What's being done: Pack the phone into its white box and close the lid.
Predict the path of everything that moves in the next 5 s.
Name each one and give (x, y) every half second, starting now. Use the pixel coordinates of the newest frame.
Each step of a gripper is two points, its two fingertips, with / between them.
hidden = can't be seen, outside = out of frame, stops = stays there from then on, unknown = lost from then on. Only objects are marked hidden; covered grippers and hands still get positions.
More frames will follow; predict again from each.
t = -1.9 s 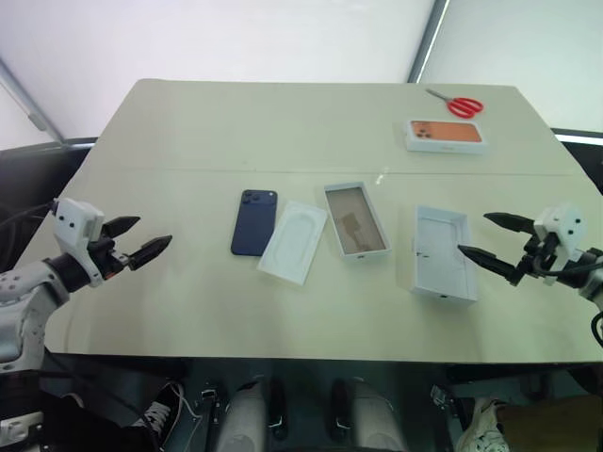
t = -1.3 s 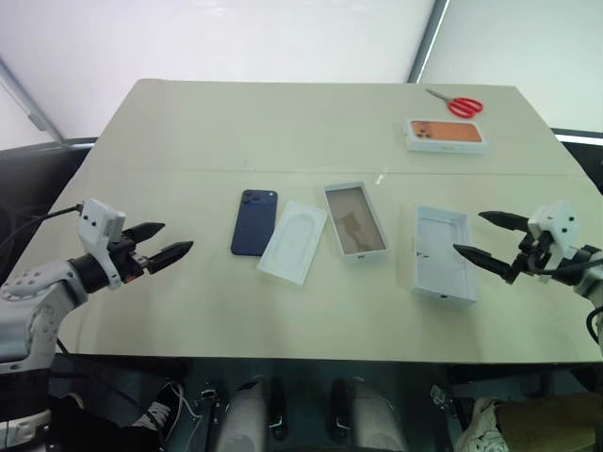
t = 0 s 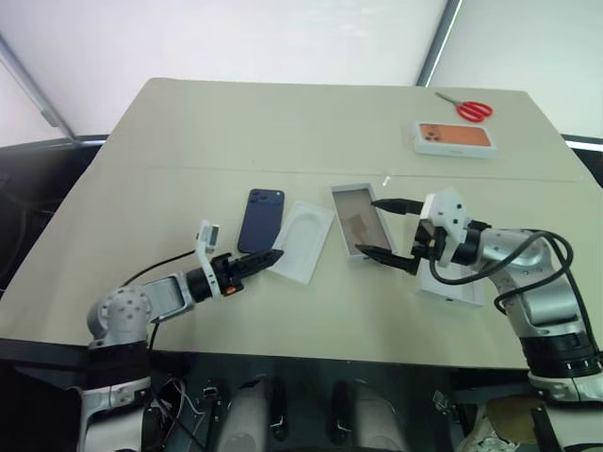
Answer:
white insert tray: (300, 242) (296, 230) (292, 216) (290, 206) (286, 186) (294, 188) (306, 199) (317, 212) (328, 225) (329, 229) (326, 231)
white box base: (363, 222) (364, 223) (366, 223) (370, 223) (347, 227) (330, 233) (329, 234) (328, 234) stops
left gripper: (284, 251)/(278, 257) (283, 246)/(278, 251) (275, 239)/(272, 243) (272, 234)/(271, 237) (270, 216)/(268, 219) (278, 218)/(276, 221) (288, 227)/(286, 230) (296, 232)/(293, 235) (304, 236)/(301, 241) (290, 224)/(287, 229) (273, 211)/(269, 218)
right gripper: (354, 245)/(370, 203) (352, 251)/(367, 212) (350, 258)/(363, 222) (357, 259)/(364, 241) (336, 263)/(340, 257) (340, 250)/(346, 232) (369, 236)/(378, 211) (363, 234)/(373, 210) (356, 232)/(368, 208) (335, 232)/(343, 215) (319, 239)/(322, 231)

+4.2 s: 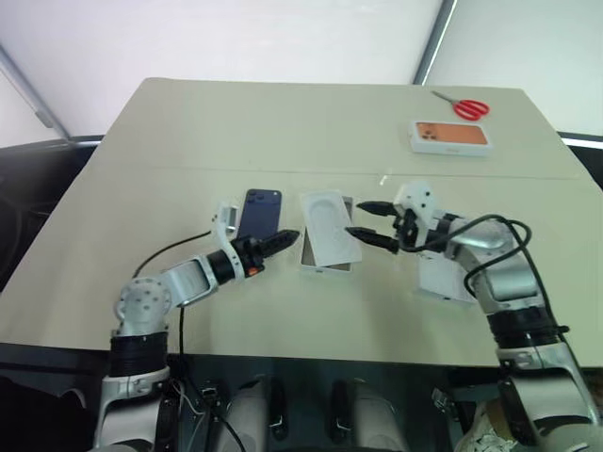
white insert tray: (331, 228) (328, 230) (325, 232) (323, 233) (322, 233) (321, 233) (319, 232) (310, 232) (306, 232) (313, 231) (330, 232)
white box base: (327, 234) (325, 235) (323, 235) (322, 235) (322, 235) (321, 235) (319, 235) (310, 234) (306, 234) (313, 234) (330, 235)
left gripper: (301, 232)/(297, 236) (283, 219)/(280, 225) (266, 206)/(263, 213) (263, 206)/(260, 214) (264, 209)/(260, 216) (265, 212)/(261, 219) stops
right gripper: (344, 228)/(355, 205) (328, 235)/(335, 221) (313, 242)/(314, 237) (313, 231)/(314, 230) (320, 225)/(321, 223) (324, 221)/(324, 219) (311, 228)/(312, 225) (302, 225)/(303, 224) (312, 221)/(313, 219) (313, 226)/(314, 224) (330, 226)/(331, 224)

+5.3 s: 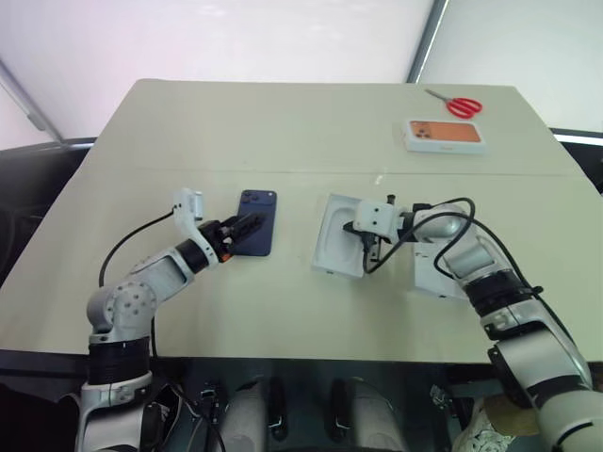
dark blue phone: (253, 222) (253, 222) (251, 223) (251, 223) (251, 223) (254, 222) (257, 221) (253, 218) (245, 219) (239, 216) (232, 212)
white insert tray: (343, 234) (335, 233) (332, 233) (330, 233) (328, 233) (330, 233) (330, 233) (328, 233) (321, 234) stops
white box base: (343, 236) (335, 235) (332, 235) (330, 235) (328, 235) (330, 235) (330, 235) (328, 235) (321, 236) stops
left gripper: (267, 215)/(263, 221) (262, 210)/(258, 218) (238, 201)/(234, 207) (230, 217)/(225, 221) (243, 221)/(230, 228) (246, 217)/(236, 225) (252, 216)/(241, 224) (268, 216)/(257, 224) (261, 218)/(256, 224) (253, 220)/(248, 225) (244, 221)/(241, 226)
right gripper: (342, 228)/(343, 226) (321, 223)/(322, 221) (303, 200)/(304, 198) (272, 230)/(273, 227) (270, 227)/(271, 225) (273, 226)/(274, 223) (276, 226)/(277, 223) (270, 227)/(271, 224) (266, 228)/(267, 225) (263, 220)/(264, 218) (259, 212)/(260, 210)

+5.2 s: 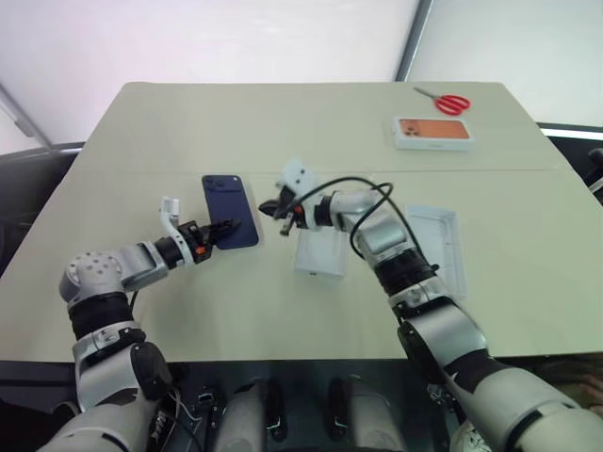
dark blue phone: (230, 211) (229, 207) (236, 206) (238, 206) (238, 206) (235, 203) (239, 203) (262, 212) (303, 234) (304, 244) (301, 244)
white insert tray: (321, 234) (323, 233) (329, 233) (330, 231) (322, 233) (304, 243) stops
white box base: (321, 236) (323, 235) (329, 235) (330, 234) (322, 235) (304, 245) stops
left gripper: (241, 221)/(237, 227) (240, 218)/(236, 224) (247, 218)/(243, 223) (249, 218)/(245, 223) (250, 218)/(246, 224) (247, 217)/(244, 222) (250, 217)/(246, 222) (272, 226)/(268, 231) (312, 250)/(307, 254) (315, 249)/(307, 254) (311, 239)/(300, 246)
right gripper: (258, 209)/(259, 207) (306, 271)/(308, 252) (315, 273)/(317, 256) (321, 272)/(324, 257) (313, 272)/(317, 261) (294, 286)/(298, 274) (289, 294)/(292, 271) (306, 280)/(309, 255) (355, 251)/(362, 229) (351, 253)/(358, 231) (346, 250)/(353, 228)

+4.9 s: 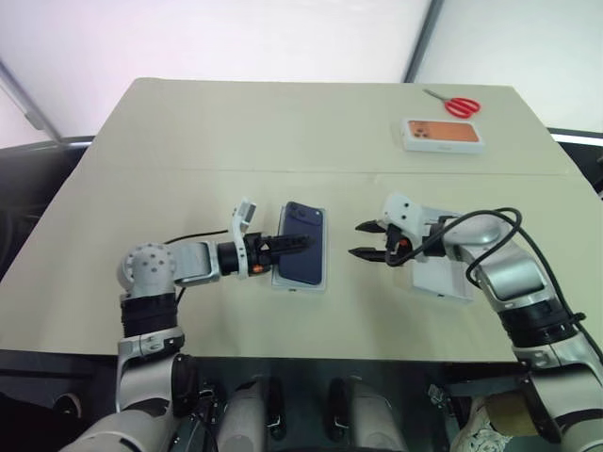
dark blue phone: (301, 243) (301, 247) (301, 247) (331, 246) (367, 245) (395, 246) (395, 246) (395, 246) (390, 244) stops
white box base: (301, 249) (301, 249) (301, 249) (330, 248) (368, 247) (396, 249) (396, 249) (396, 249) (390, 247) stops
white box lid with blue phone picture: (442, 253) (442, 253) (442, 253) (449, 257) (459, 261) (472, 266) (480, 268) (490, 269) (487, 264) stops
left gripper: (316, 240)/(303, 248) (295, 234)/(285, 240) (268, 245)/(266, 247) (305, 250)/(303, 251) (341, 250)/(340, 249) (364, 250)/(363, 248) (342, 246)/(341, 244) (314, 245)/(311, 234) (297, 249)/(287, 218) (294, 257)/(283, 218) (297, 264)/(285, 221)
right gripper: (348, 250)/(354, 228) (340, 250)/(347, 228) (337, 244)/(338, 242) (361, 246)/(362, 244) (394, 248)/(395, 246) (420, 253)/(421, 250) (425, 261)/(426, 258) (434, 260)/(443, 254) (437, 245)/(466, 231) (445, 256)/(468, 247) (448, 275)/(452, 273)

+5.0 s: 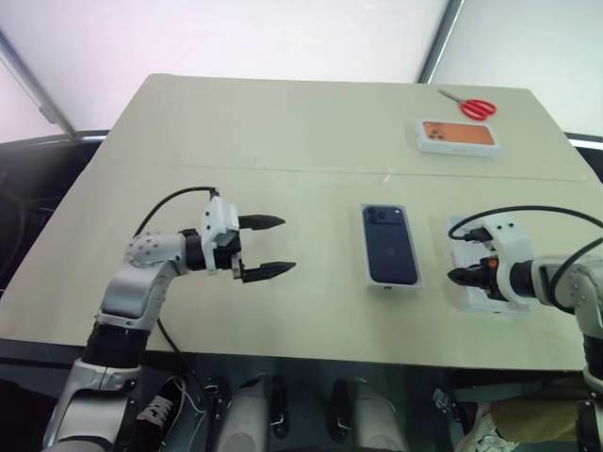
white box lid with blue phone picture: (486, 264) (423, 236) (360, 209) (335, 220) (344, 222) (351, 226) (362, 230) (372, 234) (383, 240) (383, 240) (391, 241)
left gripper: (297, 264)/(285, 221) (300, 245)/(284, 210) (304, 226)/(282, 199) (303, 218)/(302, 217) (330, 220)/(329, 218) (339, 217)/(338, 215) (347, 223)/(346, 221) (355, 229)/(354, 227) (370, 228)/(369, 226) (343, 239)/(342, 237) (360, 241)/(359, 239)
right gripper: (448, 275)/(452, 273) (397, 248)/(402, 249) (345, 221)/(352, 224) (327, 221)/(333, 225) (336, 220)/(342, 225) (351, 215)/(360, 218) (380, 203)/(398, 201) (409, 191)/(436, 185) (395, 217)/(422, 190) (414, 216)/(416, 214) (416, 224)/(416, 222)

